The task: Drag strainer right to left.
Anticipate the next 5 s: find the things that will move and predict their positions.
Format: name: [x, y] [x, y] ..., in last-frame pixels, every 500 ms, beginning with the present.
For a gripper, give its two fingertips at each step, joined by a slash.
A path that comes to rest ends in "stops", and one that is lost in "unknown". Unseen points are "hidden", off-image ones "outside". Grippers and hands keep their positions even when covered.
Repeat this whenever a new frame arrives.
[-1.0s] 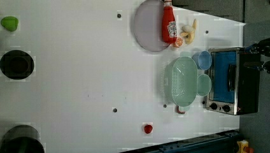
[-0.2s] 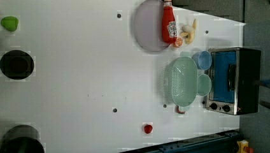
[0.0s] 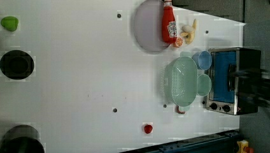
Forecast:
green oval strainer: [182, 82] [182, 82] [182, 82] [180, 81] [173, 81] [165, 83] [150, 81] [127, 85] [127, 79] [115, 81] [103, 84]
black two-finger gripper: [229, 74]/[236, 95] [176, 86]/[182, 102] [172, 70]/[174, 88] [171, 72]/[172, 90] [164, 74]/[165, 93] [148, 76]/[150, 95] [137, 71]/[138, 92] [116, 75]/[119, 95] [111, 70]/[113, 91] [96, 72]/[97, 93] [93, 72]/[97, 94]

